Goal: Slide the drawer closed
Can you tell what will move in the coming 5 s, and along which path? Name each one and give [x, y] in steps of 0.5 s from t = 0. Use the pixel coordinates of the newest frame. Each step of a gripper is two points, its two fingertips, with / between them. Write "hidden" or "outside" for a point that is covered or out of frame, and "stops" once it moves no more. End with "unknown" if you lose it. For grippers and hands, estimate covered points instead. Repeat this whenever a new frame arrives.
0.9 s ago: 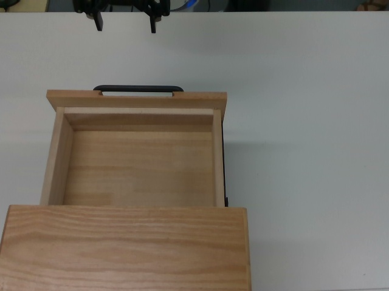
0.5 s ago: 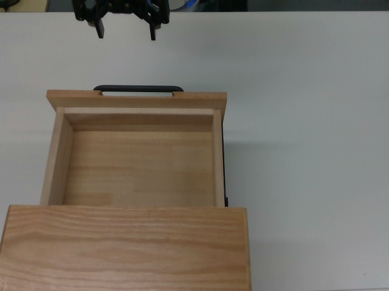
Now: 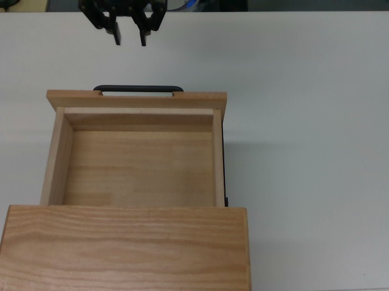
wooden drawer with black handle: [136, 155] [136, 155] [136, 156] [134, 183] [131, 215] [129, 246] [127, 270] [127, 279] stops
wooden cabinet: [126, 250] [126, 250] [126, 250] [126, 250] [126, 250] [126, 250] [126, 250] [126, 258] stops
gripper: [119, 42]/[144, 42] [144, 60]/[144, 60] [137, 93]/[137, 93] [135, 122]/[135, 122] [133, 155]/[133, 155] [133, 185]/[134, 185] [132, 208]/[133, 208] [133, 216]/[133, 216] [125, 183]/[125, 183] [139, 110]/[141, 110] [129, 87]/[154, 89]

